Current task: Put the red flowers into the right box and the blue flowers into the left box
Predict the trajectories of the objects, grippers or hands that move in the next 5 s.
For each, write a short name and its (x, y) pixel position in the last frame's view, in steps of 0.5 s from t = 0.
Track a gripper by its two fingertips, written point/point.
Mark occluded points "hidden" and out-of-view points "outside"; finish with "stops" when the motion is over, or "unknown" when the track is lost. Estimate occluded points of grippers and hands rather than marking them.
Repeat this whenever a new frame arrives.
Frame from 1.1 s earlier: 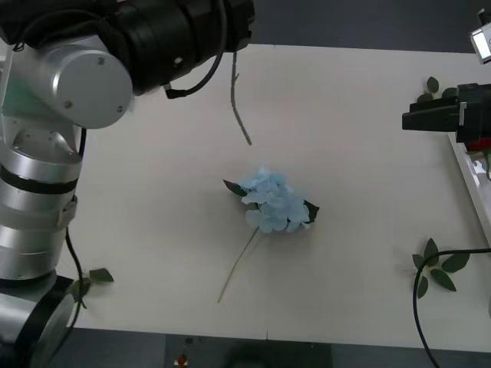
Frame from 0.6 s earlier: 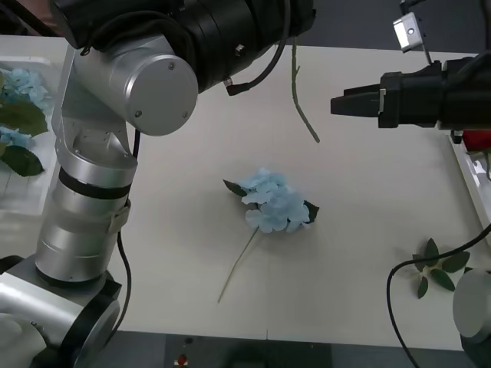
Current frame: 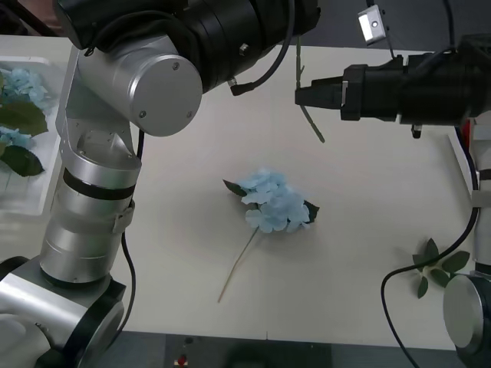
blue hydrangea flower: (270, 210) (270, 210) (270, 210) (270, 210) (270, 210) (270, 210) (270, 210) (270, 210) (270, 210) (271, 211) (257, 192)
robot's left gripper: outside outside outside outside outside (250, 138)/(206, 130) (233, 246)/(195, 219) (259, 241)/(225, 218) (273, 242)/(242, 217) (262, 236)/(255, 229) (240, 212)/(240, 211)
robot's right gripper: (297, 93)/(311, 85) (281, 83)/(290, 80) (285, 79)/(285, 79) (288, 76)/(288, 76) (361, 94)/(361, 94) (487, 143)/(487, 143) outside outside outside outside (465, 145)/(484, 125)

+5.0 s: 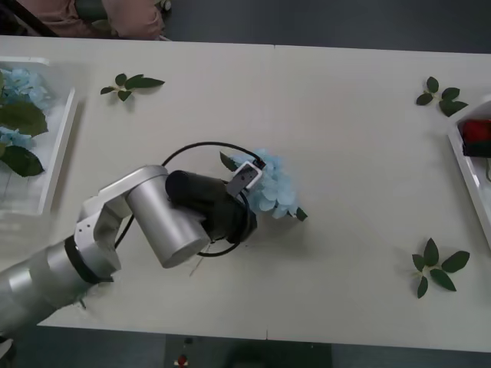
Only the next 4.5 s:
blue hydrangea flower: (257, 192) (55, 83) hidden hidden hidden (9, 123) stops
robot's left gripper: (240, 212)/(240, 211) (59, 125)/(59, 125) outside outside outside outside outside outside (74, 141)/(27, 130) (153, 172)/(112, 142)
robot's right gripper: (465, 145)/(484, 125) (440, 150)/(450, 107) (428, 156)/(424, 118) (418, 156)/(414, 117) stops

